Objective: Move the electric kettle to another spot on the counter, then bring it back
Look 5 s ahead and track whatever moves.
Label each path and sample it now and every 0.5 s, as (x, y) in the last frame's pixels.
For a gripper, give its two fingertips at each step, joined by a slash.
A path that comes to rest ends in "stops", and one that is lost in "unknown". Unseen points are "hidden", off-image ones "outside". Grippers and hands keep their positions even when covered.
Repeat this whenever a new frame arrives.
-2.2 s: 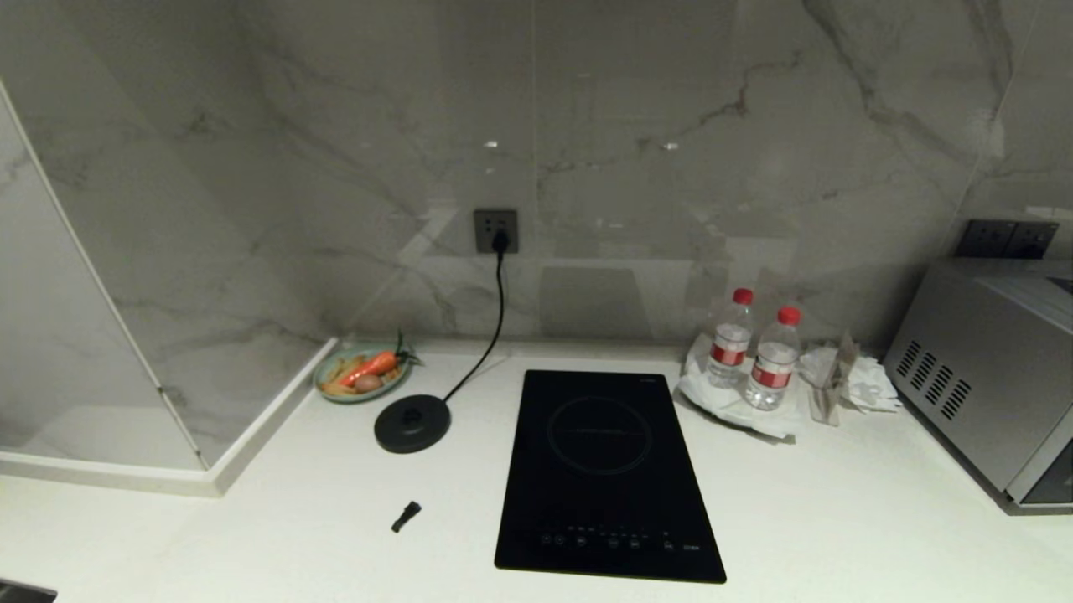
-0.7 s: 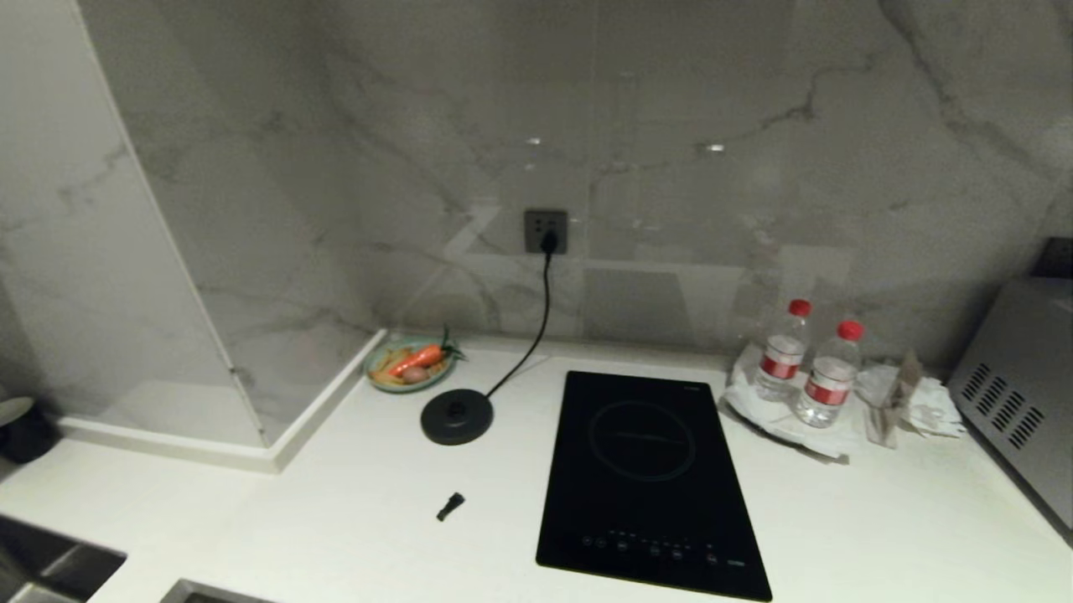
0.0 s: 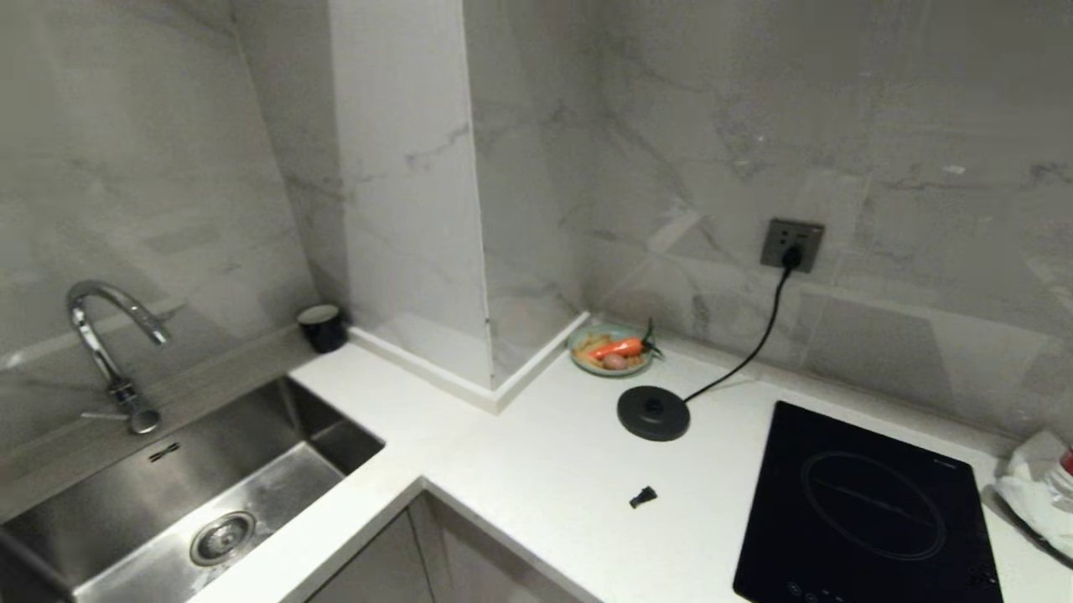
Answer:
black electric kettle: hidden (94, 512) (119, 499) (132, 492) stops
robot's left gripper: outside outside outside outside outside outside (58, 422)/(63, 422) (154, 415)/(157, 415) (203, 446)/(206, 446) (234, 472)/(243, 470) (219, 493)/(277, 477)

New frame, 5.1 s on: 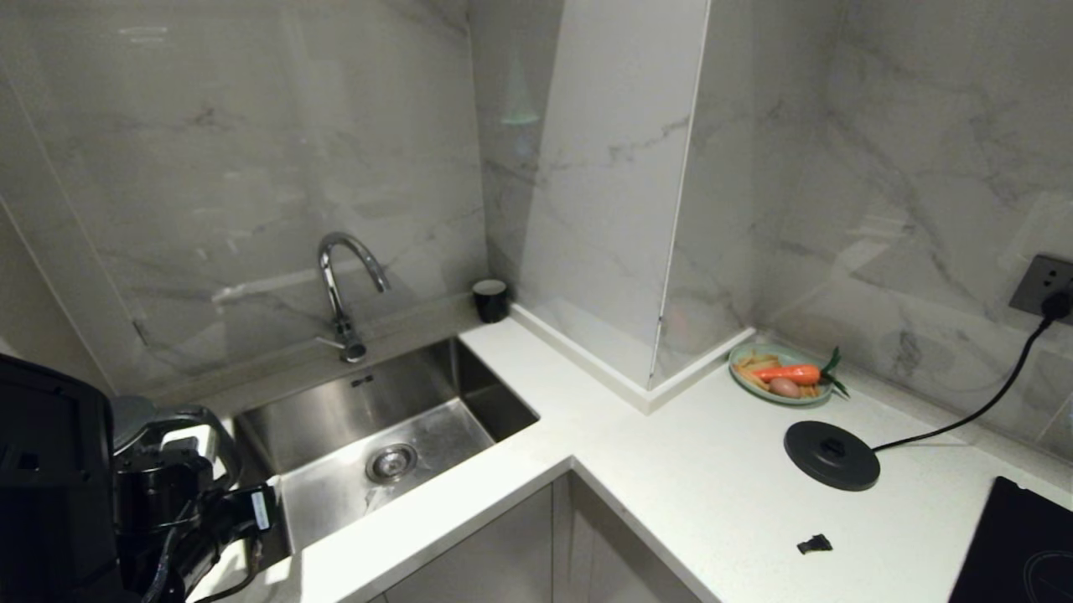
black electric kettle: (132, 492) (132, 492) (132, 492) (132, 492) (132, 492) (133, 492) (136, 490) (139, 487) (144, 483) (167, 472) (203, 454)
robot's left gripper: (214, 491)/(279, 473) (208, 478)/(284, 455) (212, 461)/(291, 437) (216, 454)/(294, 429) (212, 441)/(289, 416) (212, 429)/(289, 405) (227, 422)/(273, 407) (238, 414)/(255, 409) (235, 412)/(252, 407) (250, 394)/(268, 390) (287, 377)/(306, 374)

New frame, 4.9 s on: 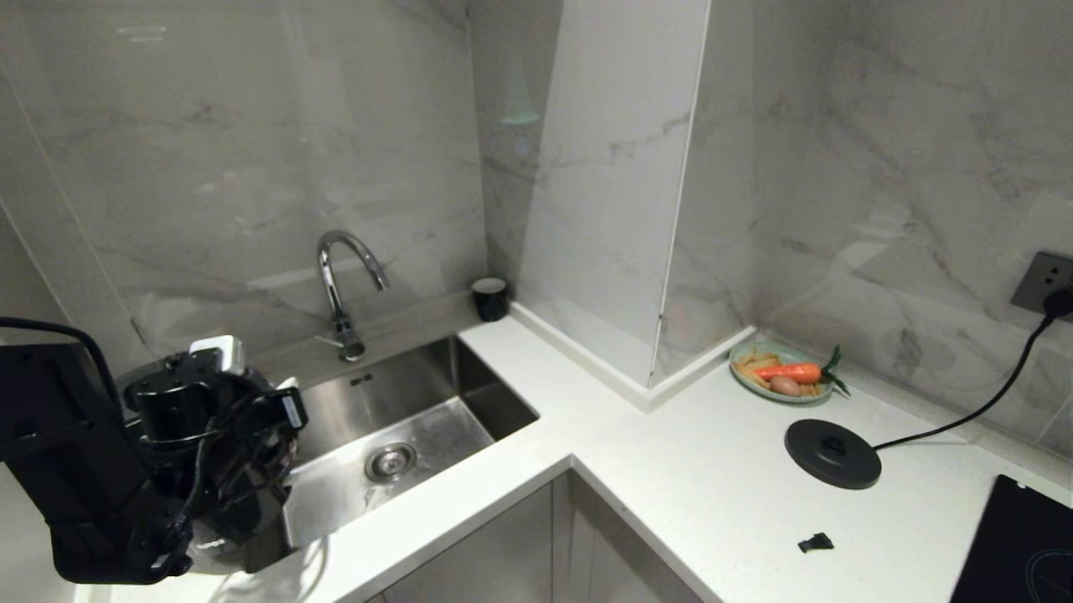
black electric kettle: (194, 457) (228, 445) (241, 451) (251, 458) (246, 461) (240, 465) (253, 459) (258, 456) (265, 453) (272, 451) (294, 438)
robot's left gripper: (276, 378)/(294, 374) (317, 372)/(336, 371) (338, 375)/(358, 374) (347, 381)/(368, 380) (347, 383)/(369, 382) (349, 379)/(370, 379) (351, 378)/(373, 377) (352, 379)/(374, 378) (348, 378)/(370, 378) (356, 374)/(378, 373) (382, 342)/(403, 340)

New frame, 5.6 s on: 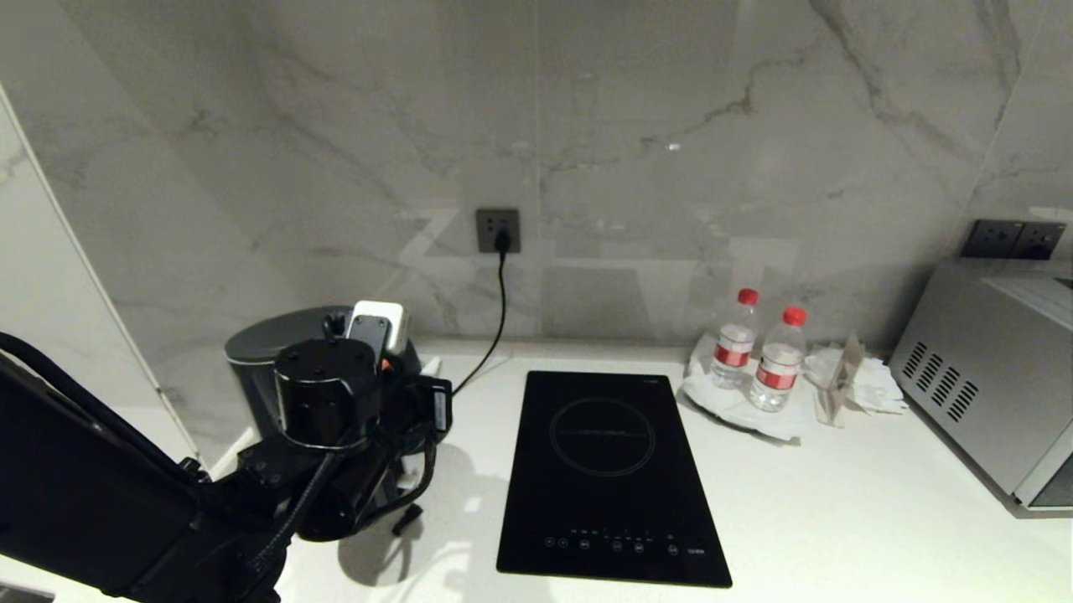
black electric kettle: (325, 419) (333, 413) (340, 407) (367, 401) (401, 400) (411, 407) (411, 410) (409, 410) (402, 411) (392, 414) (392, 415)
robot's left gripper: (411, 347)/(433, 349) (410, 347)/(433, 349) (411, 347)/(433, 348) (432, 330)/(454, 331) (462, 325)/(481, 325) (462, 336)/(479, 337) (459, 345)/(476, 346) (458, 355)/(475, 355) (449, 358)/(466, 358) (441, 366)/(458, 367) (447, 372)/(464, 373)

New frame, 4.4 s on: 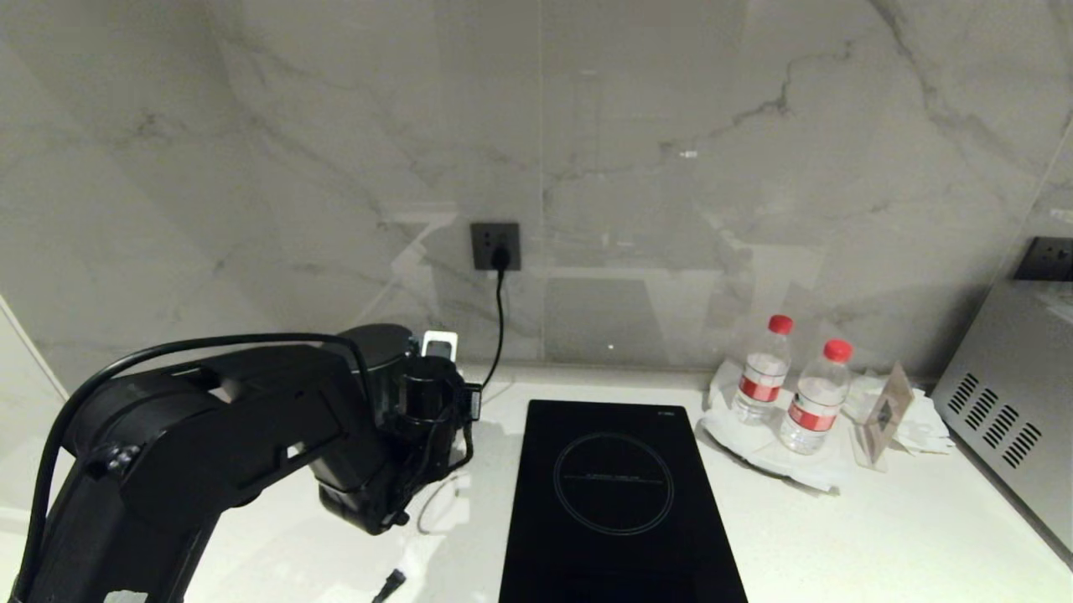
robot's left gripper: (440, 363)/(457, 364) (446, 373)/(464, 374) (440, 370)/(457, 371) (433, 370)/(450, 371) (437, 374)/(454, 375) (426, 373)/(468, 374) (412, 383)/(469, 386) (391, 400)/(459, 402) (384, 437)/(457, 443) (363, 456)/(442, 459) (362, 454)/(442, 457)

